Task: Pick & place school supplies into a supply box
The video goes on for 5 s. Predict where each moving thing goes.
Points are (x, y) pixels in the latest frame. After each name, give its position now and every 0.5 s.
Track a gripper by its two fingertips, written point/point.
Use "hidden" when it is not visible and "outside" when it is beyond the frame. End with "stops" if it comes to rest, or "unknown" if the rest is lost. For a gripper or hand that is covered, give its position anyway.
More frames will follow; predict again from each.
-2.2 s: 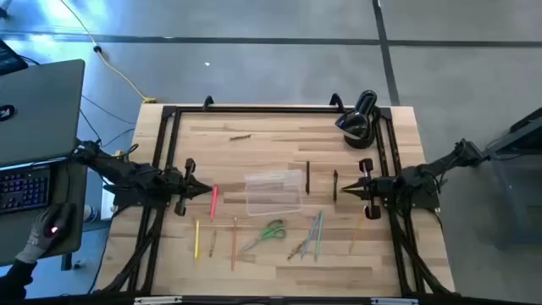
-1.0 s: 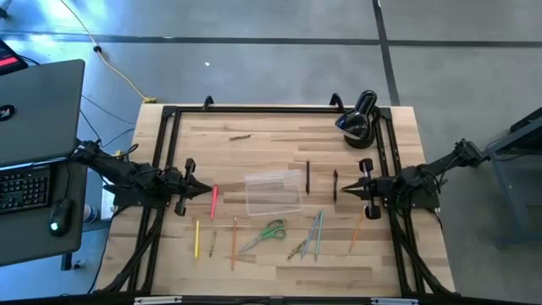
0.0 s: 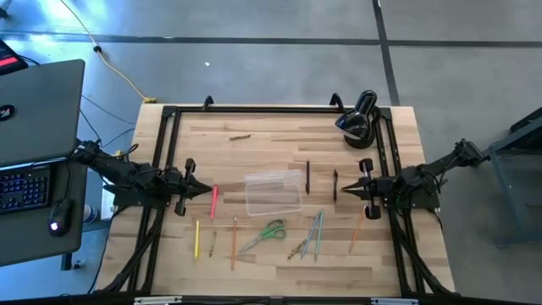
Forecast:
robot's left gripper: (212, 190)/(212, 192) (212, 190)/(212, 192) (212, 190)/(212, 192) (212, 192)/(211, 194) (210, 181)/(210, 183) (207, 170)/(207, 172) (206, 168)/(206, 170) (203, 157)/(204, 165) (200, 149)/(201, 158) (191, 121)/(198, 136) (198, 99)/(208, 118)
robot's right gripper: (343, 191)/(343, 191) (343, 191)/(343, 191) (343, 191)/(343, 191) (343, 191)/(343, 191) (343, 188)/(343, 188) (348, 185)/(348, 185) (353, 178)/(353, 178) (351, 169)/(352, 164) (347, 167)/(349, 158) (338, 162)/(340, 153) (338, 156)/(341, 148)

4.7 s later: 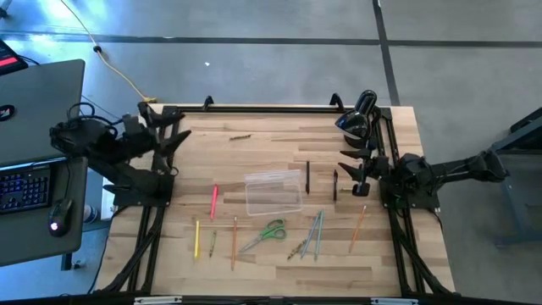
robot's left gripper: (190, 118)/(195, 135) (207, 89)/(216, 105) (224, 94)/(230, 105) (233, 119)/(237, 128) (240, 128)/(244, 136) (241, 132)/(244, 141) (239, 129)/(244, 138) (234, 129)/(238, 138) (232, 135)/(233, 140) (234, 137)/(236, 141) (233, 142)/(236, 147)
robot's right gripper: (337, 162)/(340, 153) (337, 157)/(339, 149) (337, 175)/(336, 166) (332, 182)/(331, 173) stops

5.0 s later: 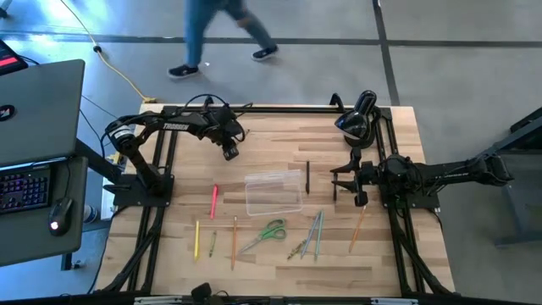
short patterned pencil: (242, 137) (245, 138) (248, 139) hidden hidden hidden hidden hidden (241, 162) (222, 177) hidden
robot's left gripper: (233, 142)/(236, 147) (232, 142)/(235, 147) (241, 138)/(244, 143) (254, 132)/(257, 136) (261, 138)/(264, 143) (269, 143)/(271, 148) (262, 147)/(263, 153) (258, 153)/(258, 154) (237, 162)/(237, 162) (219, 179)/(219, 180) (219, 185)/(219, 185)

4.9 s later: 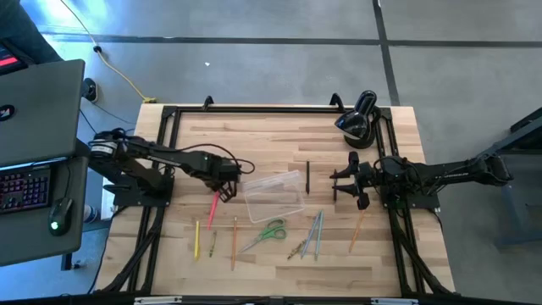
short patterned pencil: hidden hidden (219, 185) (219, 185) (219, 185) (217, 183) (217, 183) (224, 188) (228, 192) (236, 198) (245, 204)
pink marker: (213, 210) (212, 213) (212, 213) (212, 213) (212, 213) (212, 213) (212, 213) (213, 216) (212, 220) stops
robot's left gripper: (219, 184)/(219, 184) (216, 197)/(217, 197) (211, 192)/(212, 194) (207, 181)/(214, 188) (210, 179)/(218, 188) (207, 178)/(214, 186) (208, 179)/(215, 187) (221, 192)/(222, 194) (224, 186)/(231, 194) (227, 185)/(228, 186) (245, 199)/(245, 200)
robot's right gripper: (331, 186)/(330, 178) (332, 185)/(330, 176) (323, 176)/(323, 168) (306, 179)/(306, 171) (304, 177)/(304, 168) (304, 176)/(304, 168) (304, 180)/(304, 171) (306, 187)/(304, 178) (307, 191)/(305, 182) stops

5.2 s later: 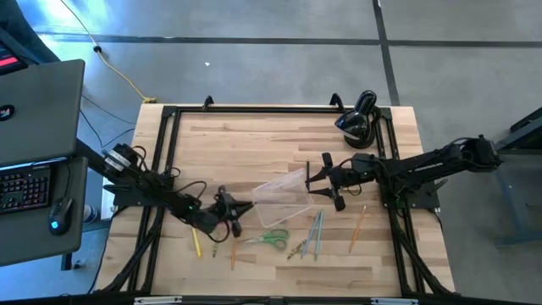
short patterned pencil: (249, 207) (271, 204) (282, 203) (278, 199) (276, 196) (280, 195) (282, 196) (286, 200) (274, 202) hidden hidden
clear plastic supply box: (283, 198) (292, 198) (298, 196) (299, 192) (298, 189) (295, 190) (293, 193) (294, 193) (281, 194) (274, 200) (276, 198)
black pen: (307, 178) (311, 175) (315, 174) stops
robot's left gripper: (252, 205)/(253, 207) (276, 208)/(276, 209) (290, 195)/(293, 199) (284, 189)/(289, 197) (268, 180)/(271, 185) (268, 179)/(269, 181) (265, 175)/(266, 177) (266, 172)/(267, 174) (271, 176)/(271, 176) (270, 188)/(272, 190) (265, 196)/(267, 199)
robot's right gripper: (307, 192)/(305, 184) (306, 188)/(305, 180) (307, 189)/(305, 181) (315, 190)/(315, 183) (320, 182)/(322, 175) (321, 170)/(325, 164) (306, 172)/(308, 165) (302, 171)/(304, 164) (287, 172)/(289, 164) (274, 175)/(275, 167) (281, 182)/(282, 172)

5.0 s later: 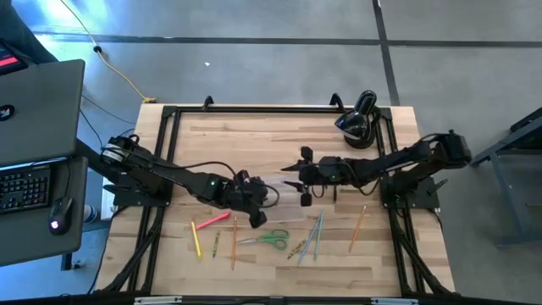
short patterned pencil: (351, 191) (351, 191) (351, 191) hidden hidden hidden hidden (327, 199) (296, 202) hidden hidden
clear plastic supply box: (276, 198) (275, 199) (274, 200) (274, 200) (274, 200) (274, 200) (274, 200) (274, 201) (269, 202) (263, 203) (258, 205)
robot's left gripper: (265, 196)/(267, 199) (265, 196)/(268, 203) (266, 199)/(268, 206) (264, 198)/(267, 205) (270, 193)/(273, 200) (272, 194)/(275, 201) (272, 197)/(275, 204) (265, 196)/(268, 203) (253, 183)/(255, 190) stops
robot's right gripper: (281, 182)/(282, 172) (285, 185)/(286, 174) (319, 191)/(320, 180) (345, 191)/(347, 181) (344, 193)/(346, 184) (342, 194)/(345, 185) (343, 193)/(344, 191) (336, 203)/(336, 203) (291, 204)/(292, 204) (270, 208)/(270, 208) (266, 206)/(266, 206)

